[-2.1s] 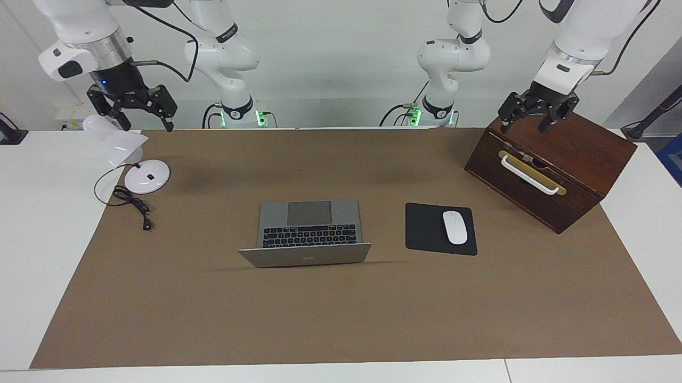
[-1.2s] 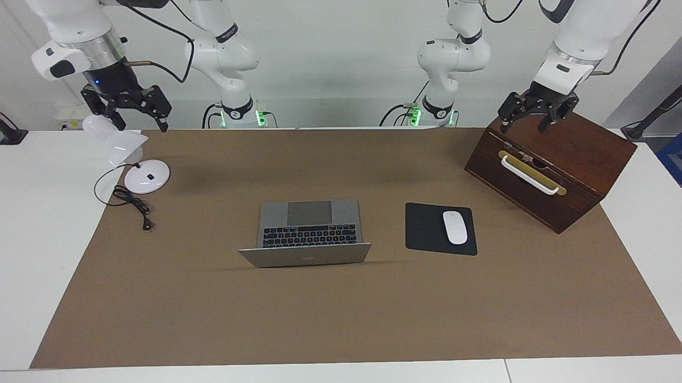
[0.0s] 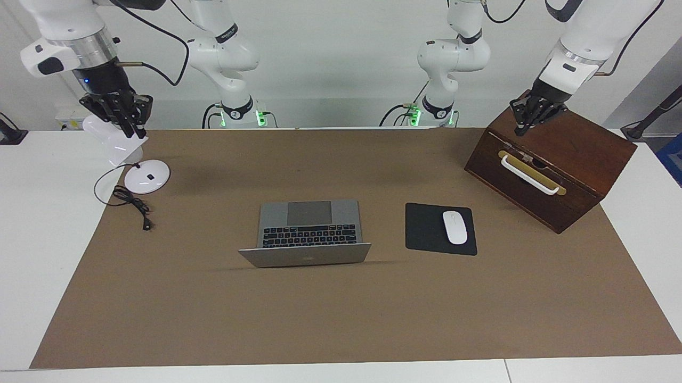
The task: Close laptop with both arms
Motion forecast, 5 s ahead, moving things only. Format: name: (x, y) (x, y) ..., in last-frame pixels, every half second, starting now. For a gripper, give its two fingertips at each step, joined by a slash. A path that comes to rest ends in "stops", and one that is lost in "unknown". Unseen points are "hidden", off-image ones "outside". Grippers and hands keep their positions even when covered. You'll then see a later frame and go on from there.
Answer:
robot's left gripper: (520, 132)/(521, 132) (511, 143)/(512, 143) (479, 158)/(479, 158) (444, 174)/(444, 174) (403, 194)/(403, 195) (381, 207)/(382, 207) (362, 208)/(363, 208) (354, 206)/(354, 206) (351, 211)/(351, 211) stops
robot's right gripper: (130, 135)/(143, 136) (124, 142)/(125, 142) (106, 177)/(106, 177) (110, 244)/(111, 244) (129, 279)/(130, 279) (167, 281)/(167, 281) (212, 279)/(212, 279) (235, 275)/(236, 275) (261, 269)/(261, 269) (303, 255)/(303, 255) (306, 254)/(306, 254)

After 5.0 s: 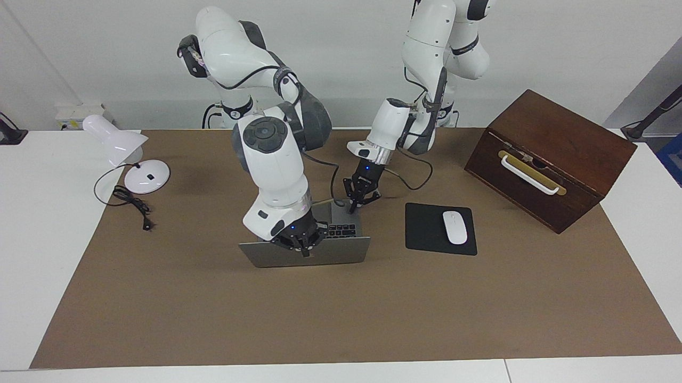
robot's right gripper: (306, 254)/(306, 254) (307, 245)/(307, 245) (306, 239)/(306, 239) (303, 240)/(304, 240) (305, 241)/(305, 241) (305, 233)/(305, 233) (304, 229)/(304, 229) (303, 228)/(303, 228) (302, 228)/(303, 228) (259, 208)/(259, 208) (181, 180)/(182, 180)

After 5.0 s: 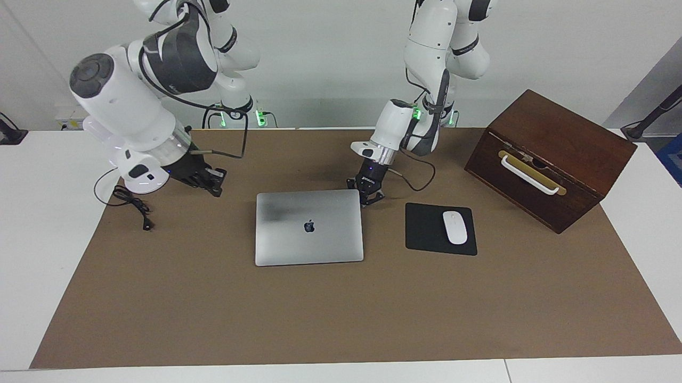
robot's left gripper: (355, 214)/(355, 214) (355, 214)/(355, 214) (354, 204)/(354, 204) (363, 181)/(363, 182) (385, 160)/(386, 160) (432, 156)/(432, 156) (478, 151)/(492, 153) (511, 144)/(545, 144) (527, 143)/(561, 142) (523, 151)/(557, 150) (516, 151)/(549, 150)
robot's right gripper: (187, 182)/(188, 182) (143, 169)/(151, 169) (128, 162)/(165, 163) (130, 152)/(168, 152) (137, 150)/(175, 150) (135, 152)/(174, 154) (128, 151)/(167, 154) stops

